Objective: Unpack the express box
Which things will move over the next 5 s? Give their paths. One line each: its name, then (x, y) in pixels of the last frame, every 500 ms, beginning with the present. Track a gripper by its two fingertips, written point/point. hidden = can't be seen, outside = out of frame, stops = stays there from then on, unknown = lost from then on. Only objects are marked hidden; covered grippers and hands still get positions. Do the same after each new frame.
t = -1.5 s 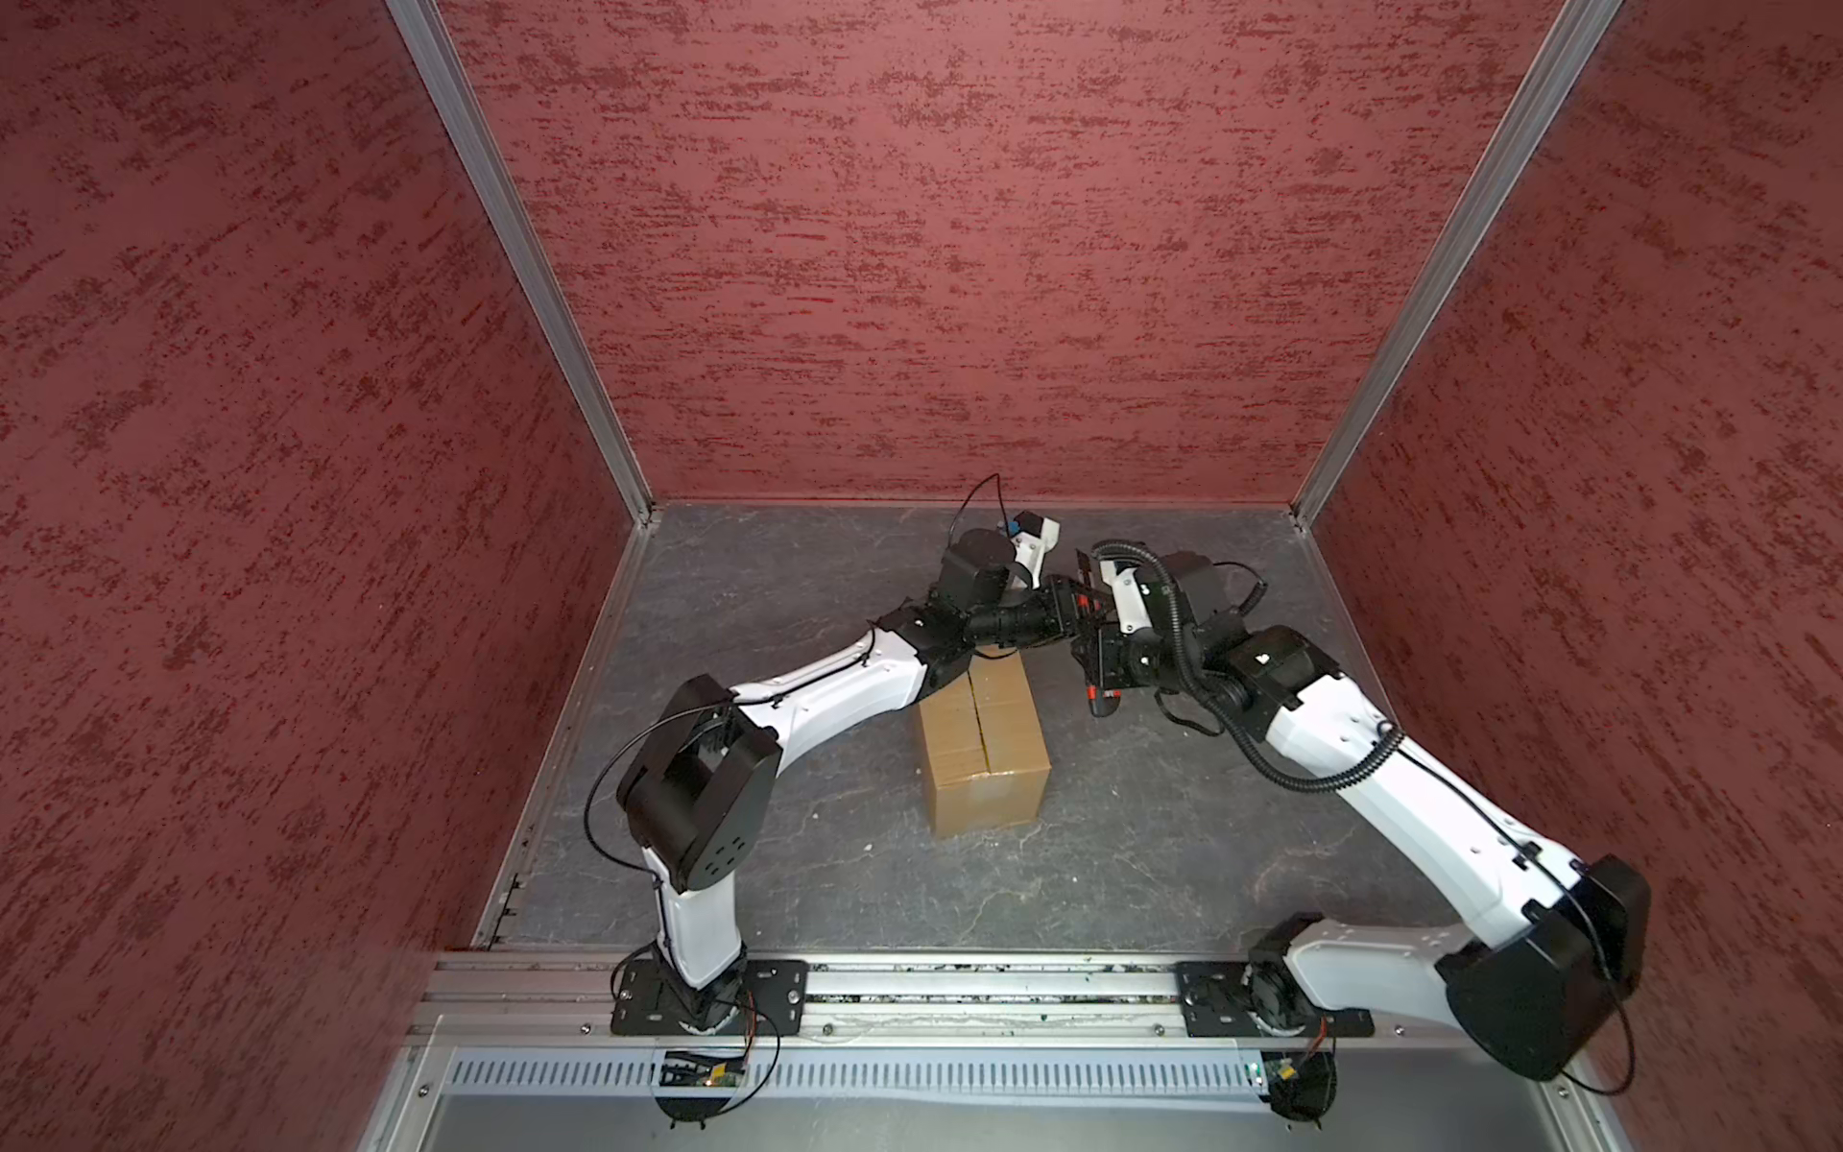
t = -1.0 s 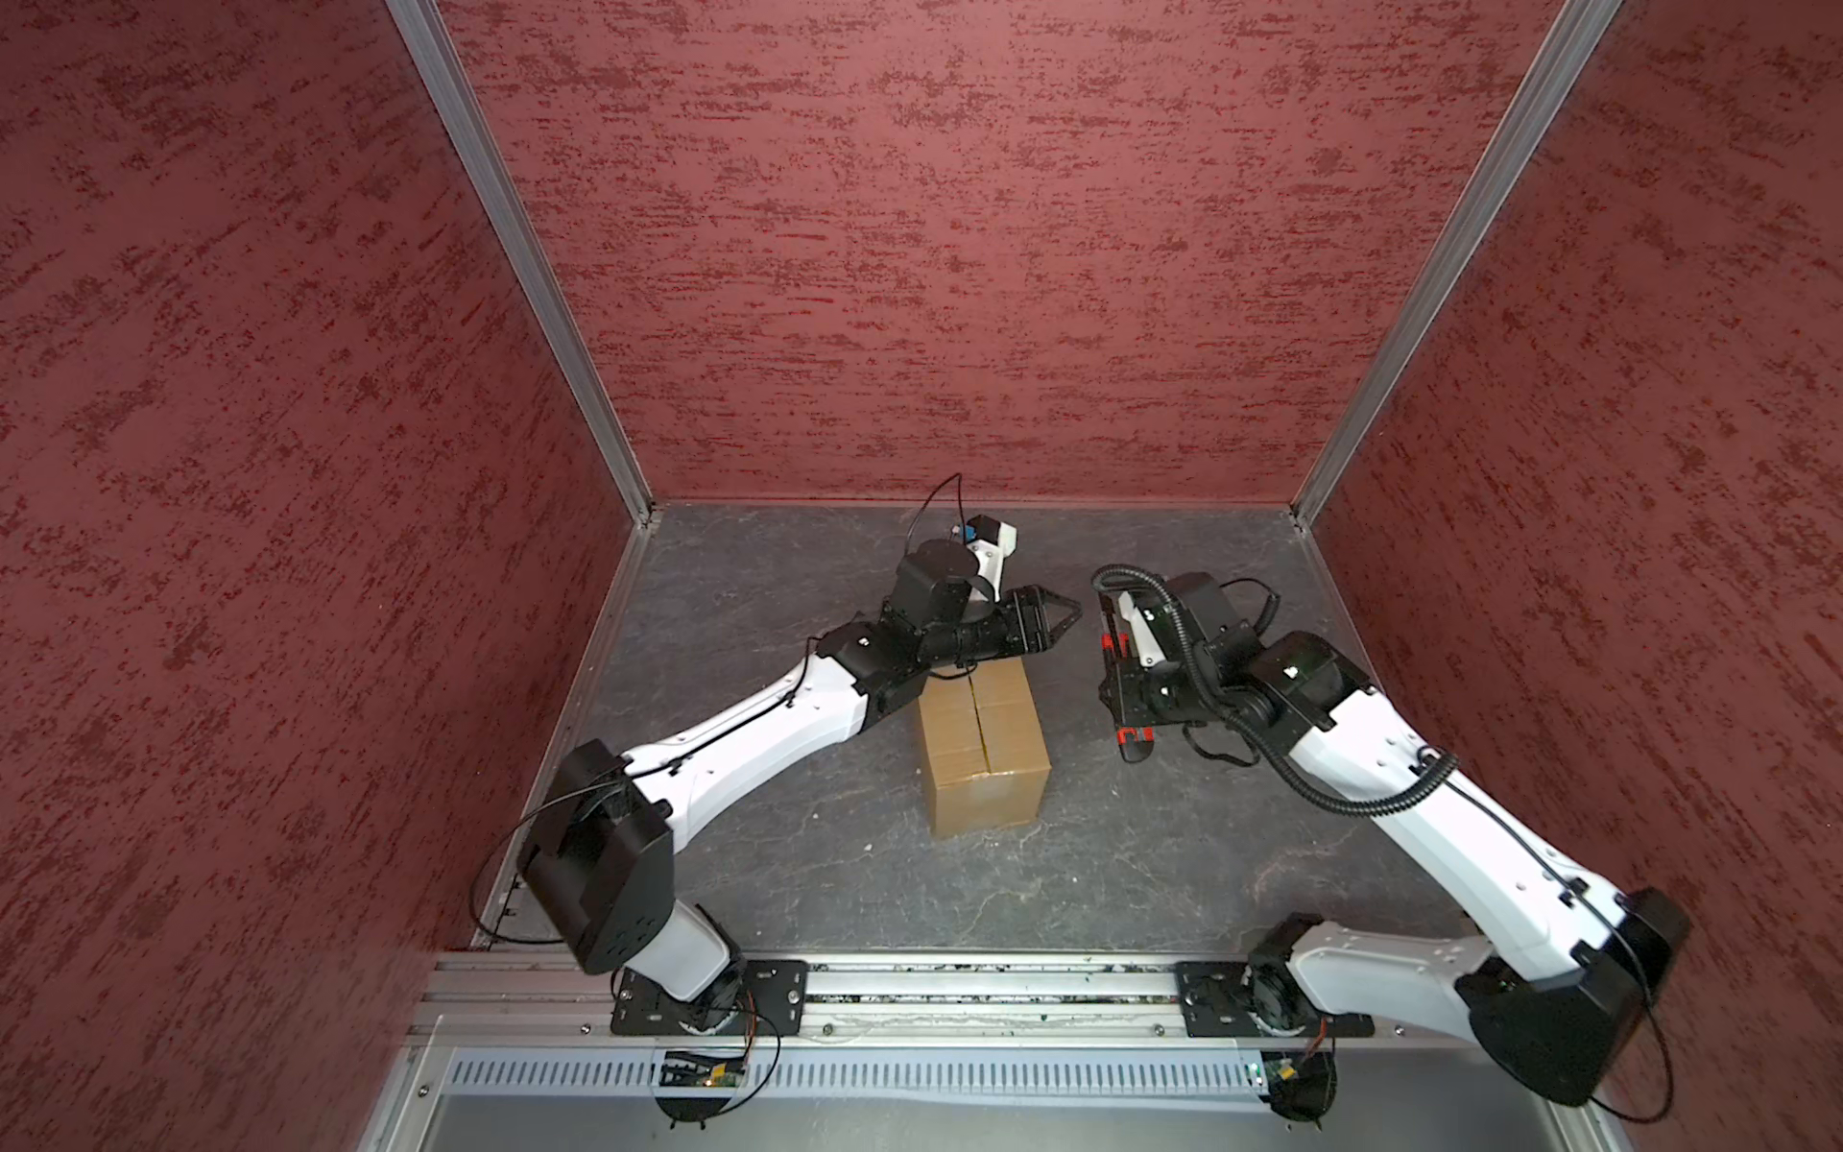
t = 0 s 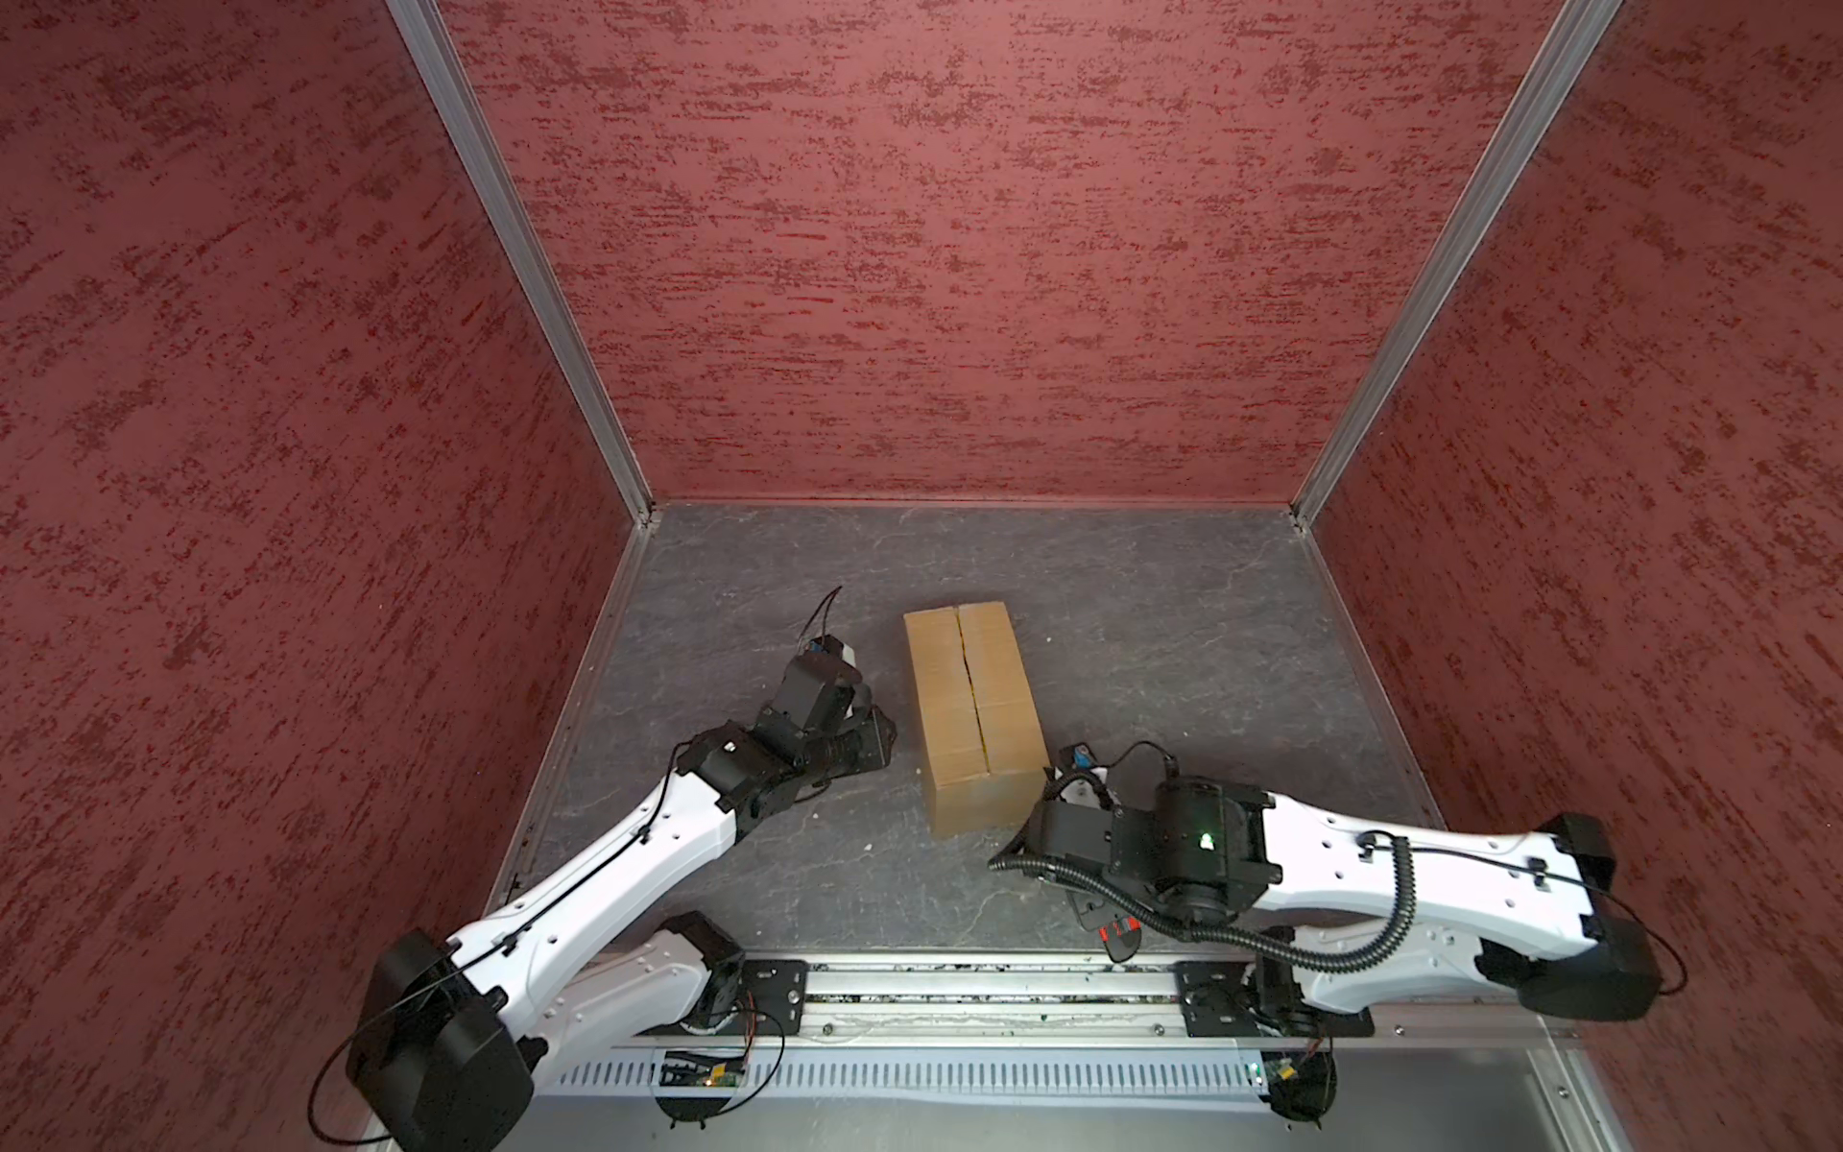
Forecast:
robot's left gripper: (871, 736)/(895, 731) (904, 758)/(926, 755) (912, 763)/(934, 760) (881, 739)/(903, 734) (866, 680)/(888, 673) (882, 673)/(903, 667) (889, 673)/(911, 667) stops

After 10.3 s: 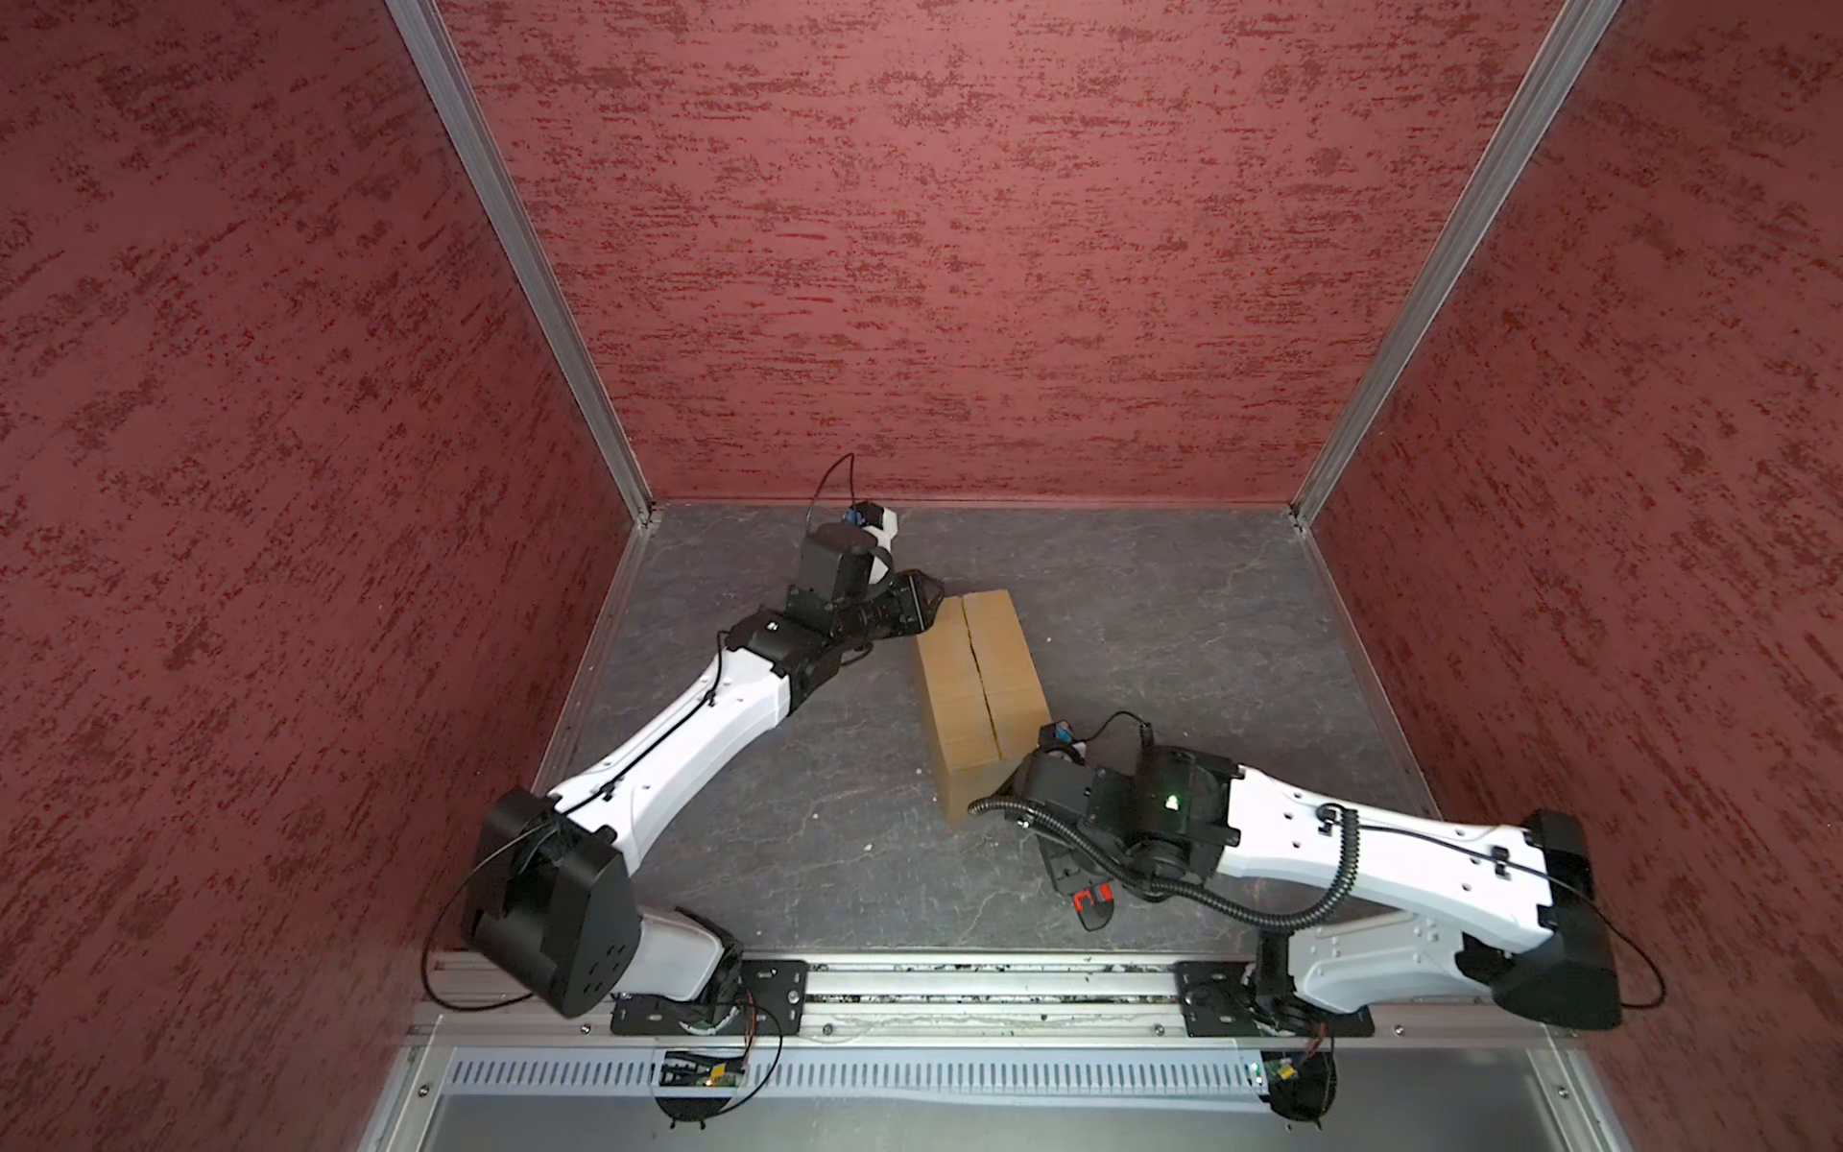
robot's left gripper: (922, 594)/(943, 590) (953, 555)/(972, 555) (957, 575)/(974, 575) (959, 578)/(976, 578) (959, 579)/(977, 579) (958, 581)/(976, 581) (958, 582)/(975, 581) (959, 583)/(977, 582) (951, 576)/(970, 574) (872, 566)/(892, 563) (875, 715)/(895, 713)

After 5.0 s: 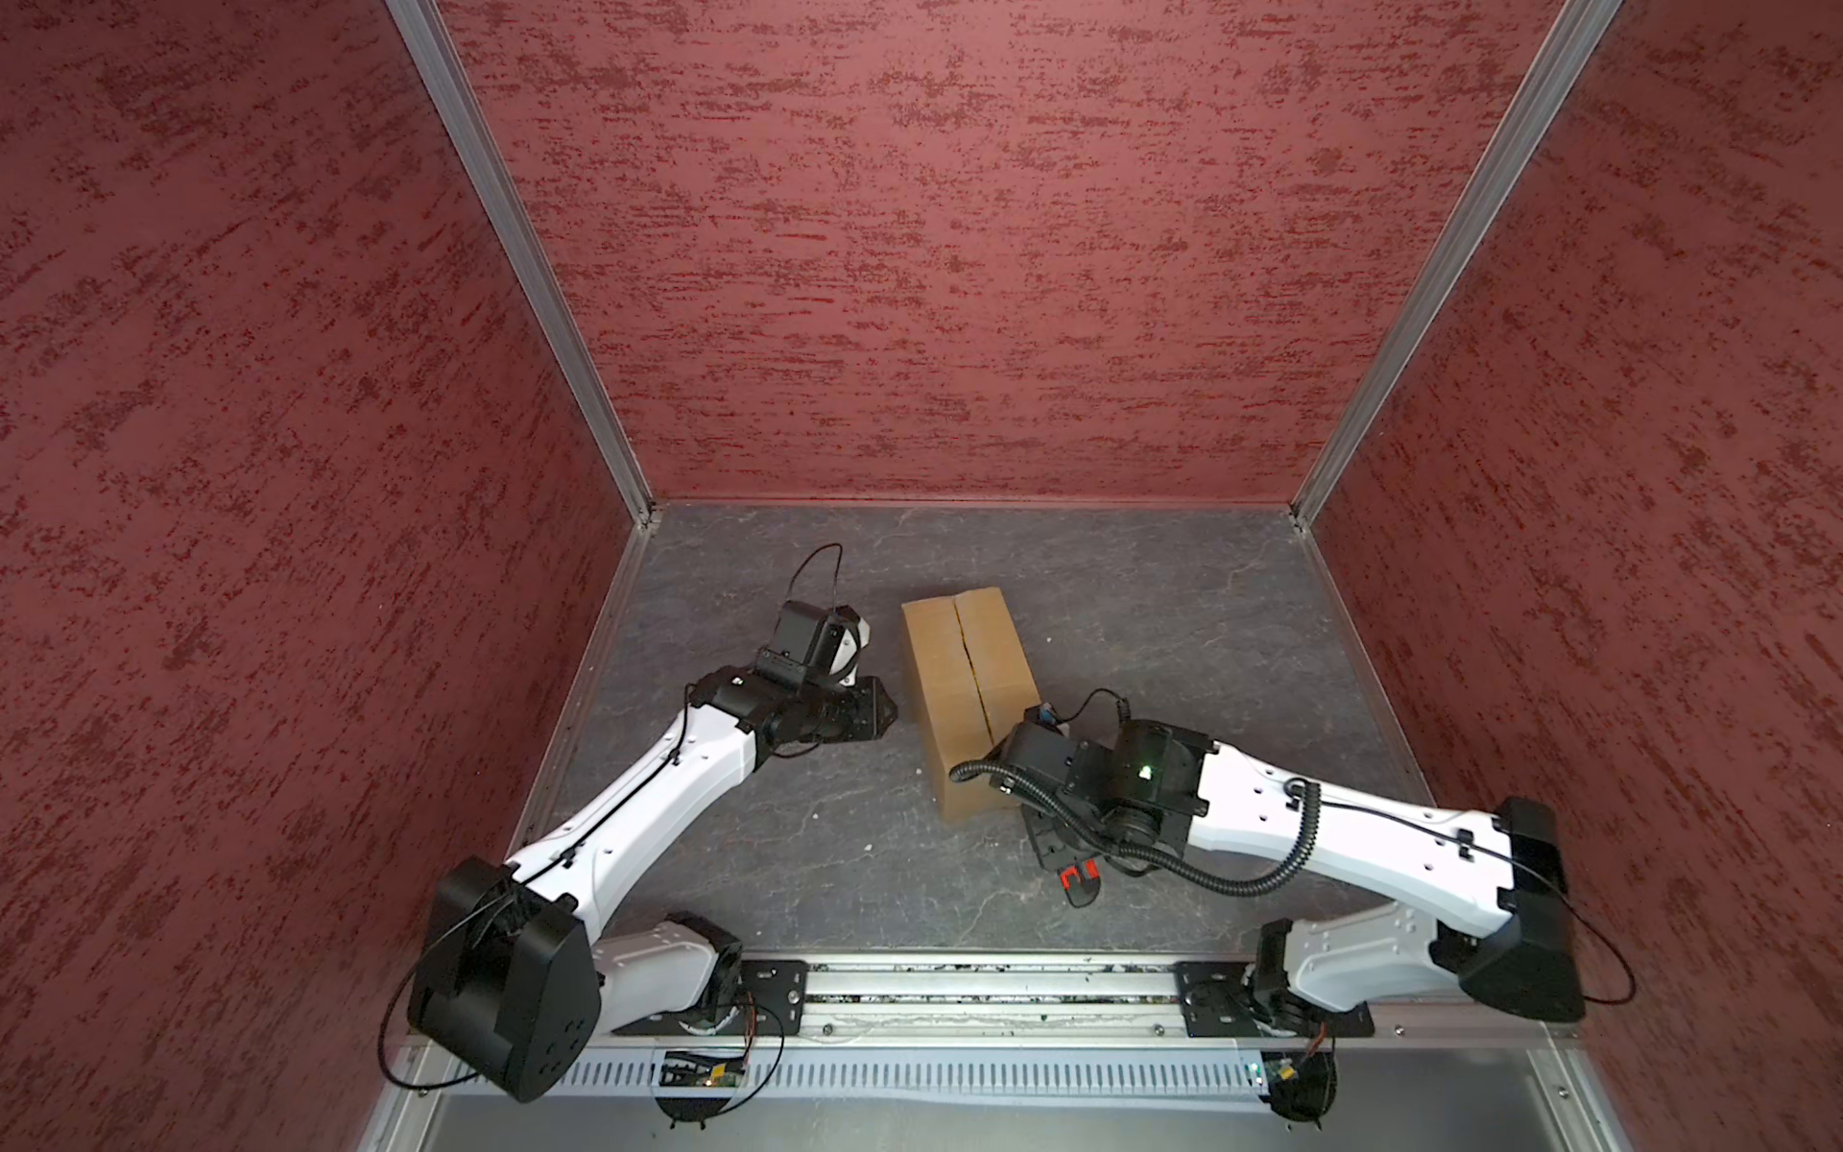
cardboard box: (973, 703) (981, 699) (1001, 693) stops
robot's left gripper: (875, 715)/(895, 713) (908, 725)/(928, 724) (927, 744)/(947, 744) (946, 756)/(966, 756) (949, 756)/(969, 756) (951, 756)/(971, 756) (951, 755)/(971, 756) (949, 753)/(969, 754) (946, 746)/(967, 747) (956, 753)/(976, 755) (962, 758)/(983, 760)

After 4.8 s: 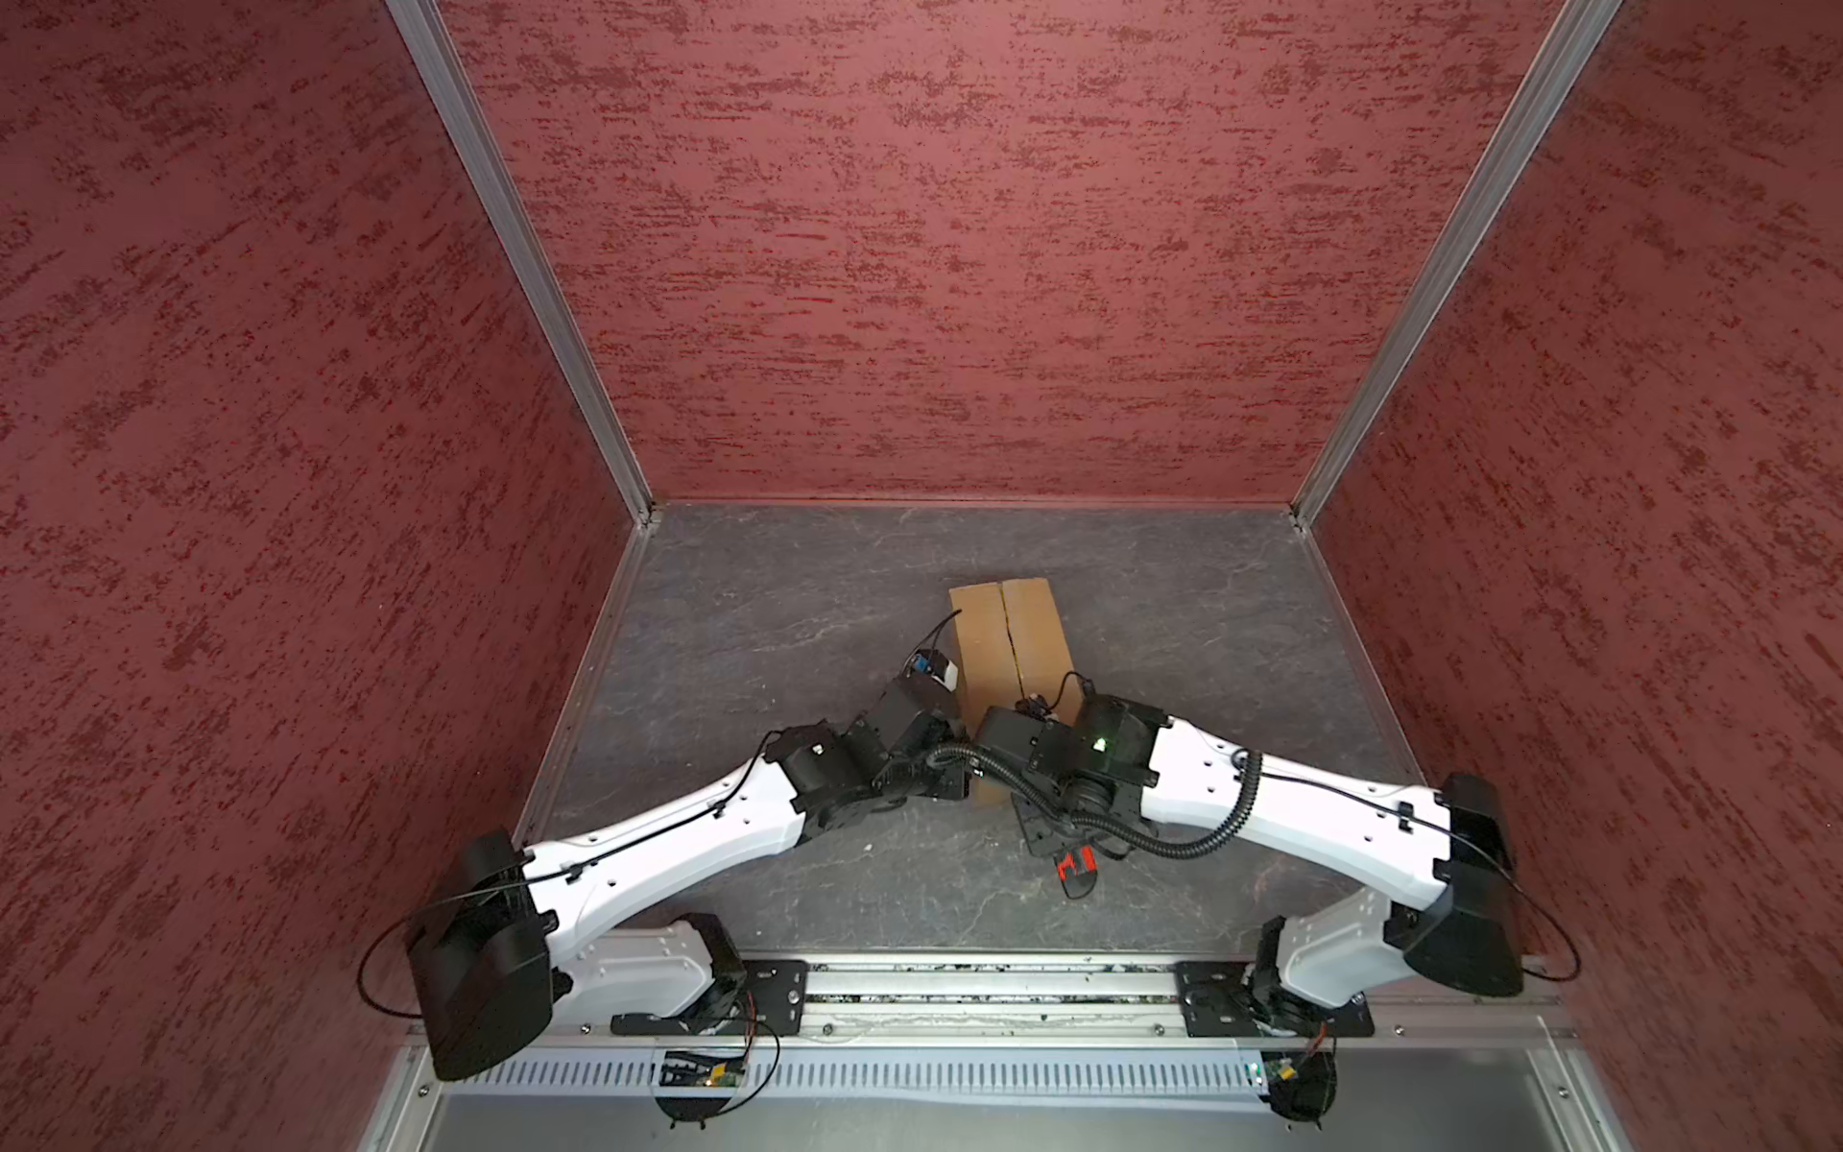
red and black utility knife: (1048, 824) (1035, 824) (1025, 824) (1045, 838) (1065, 876) (1093, 904) (1130, 860) (1149, 753) (1152, 719) (1126, 694) (1103, 662)
robot's left gripper: (960, 755)/(980, 757) (986, 746)/(1005, 748) (980, 737)/(1002, 739) (967, 710)/(989, 710) (976, 685)/(998, 685) (977, 664)/(998, 662) (953, 651)/(978, 649) (906, 649)/(954, 647) (891, 669)/(948, 667) (882, 692)/(928, 689) (898, 701)/(927, 695)
robot's right gripper: (1041, 835)/(1070, 824) (1020, 834)/(1048, 823) (1019, 833)/(1047, 822) (1034, 847)/(1062, 836) (1049, 880)/(1078, 870) (1073, 907)/(1103, 896) (1114, 869)/(1145, 863) (1135, 738)/(1164, 737) (1140, 714)/(1167, 713) (1112, 697)/(1137, 695) (1084, 669)/(1106, 666)

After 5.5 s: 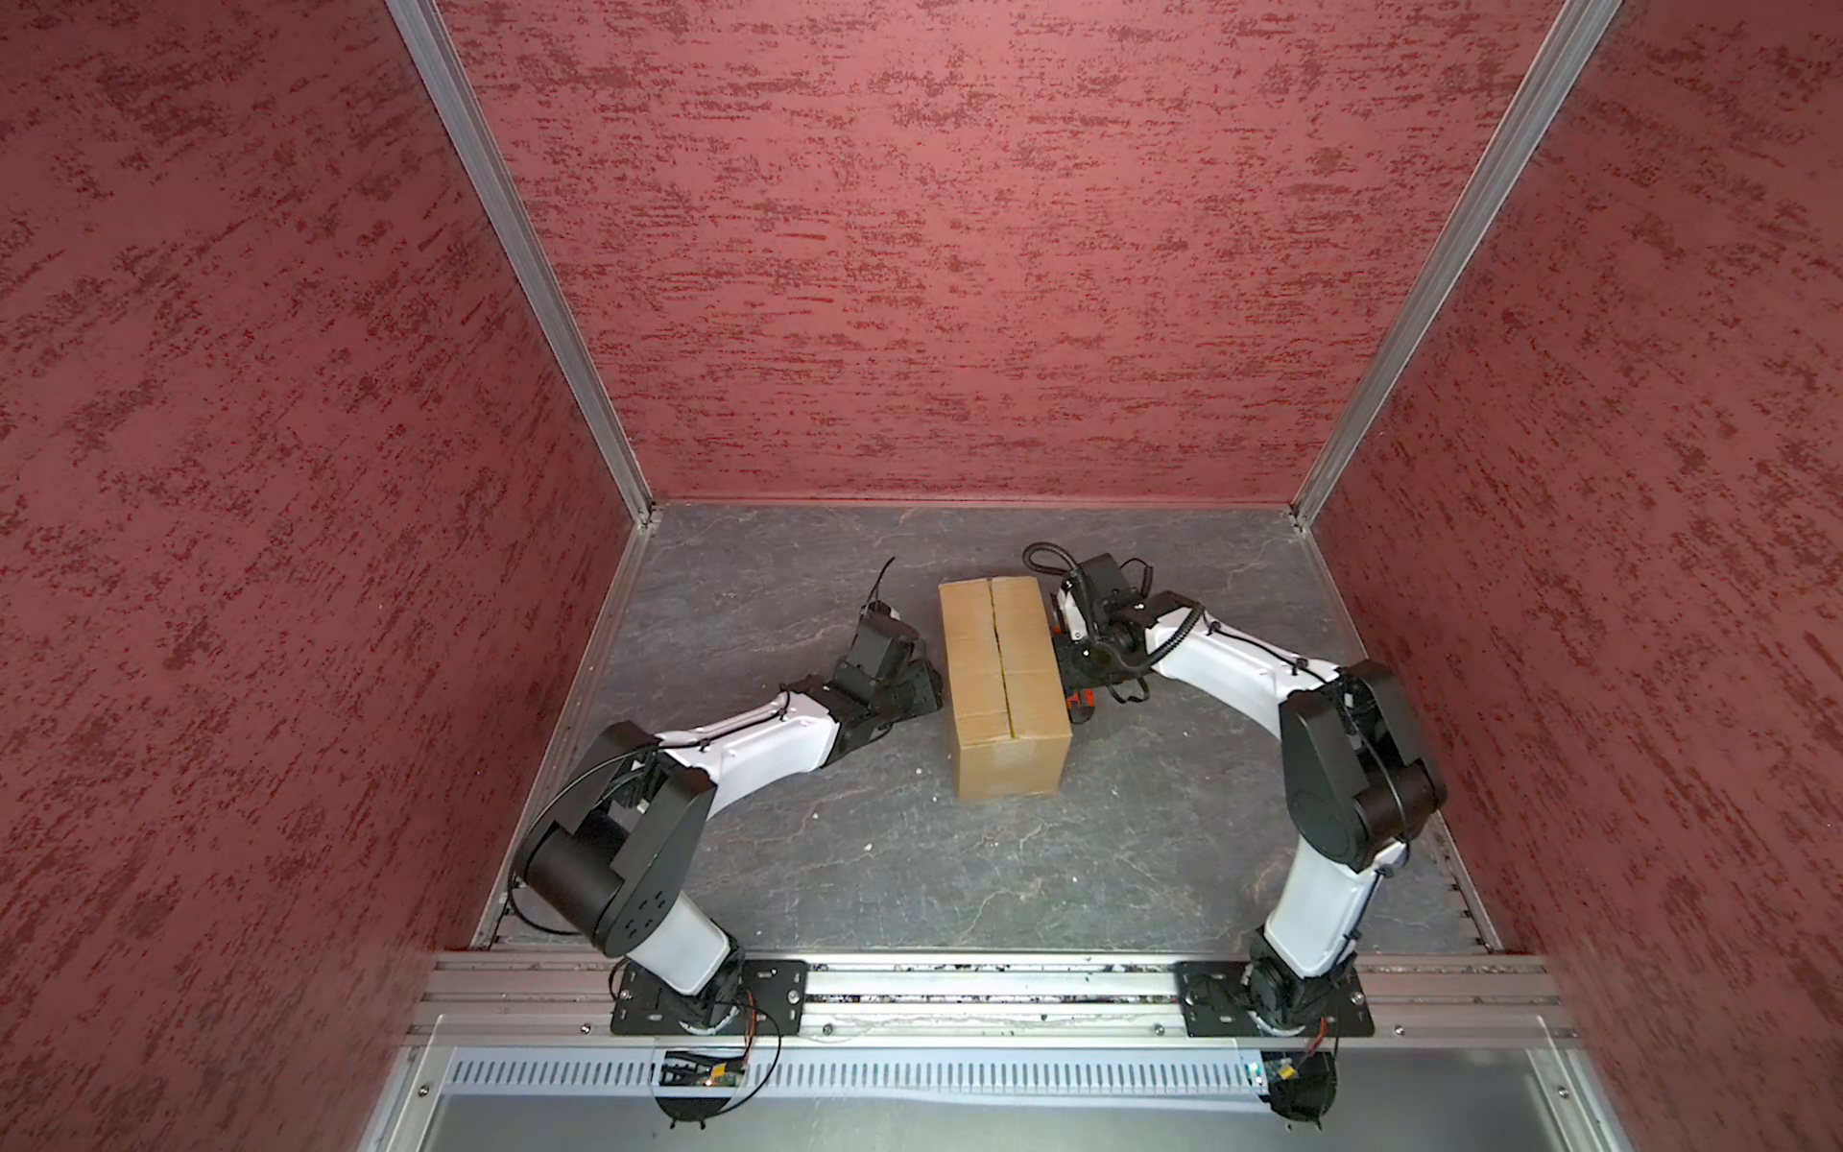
red and black utility knife: (1071, 668) (1060, 694) (1105, 713) (1120, 718) (1127, 719) (1133, 720) (1136, 719) (1137, 693) (1137, 639) (1134, 605) (1131, 605)
robot's left gripper: (912, 688)/(940, 680) (895, 706)/(924, 699) (851, 684)/(889, 673) (872, 631)/(934, 617) (886, 590)/(952, 573) (894, 581)/(958, 563) (895, 581)/(957, 562) (927, 595)/(984, 577) (993, 600)/(1053, 589) (1050, 585)/(1101, 570) (1104, 578)/(1144, 566)
robot's right gripper: (1053, 675)/(1075, 672) (1048, 699)/(1071, 698) (1098, 718)/(1121, 718) (1115, 725)/(1139, 726) (1113, 726)/(1149, 729) (1123, 747)/(1151, 753) (1128, 753)/(1153, 758) (1129, 726)/(1155, 730) (1130, 658)/(1156, 661) (1129, 633)/(1155, 635) (1124, 633)/(1149, 635)

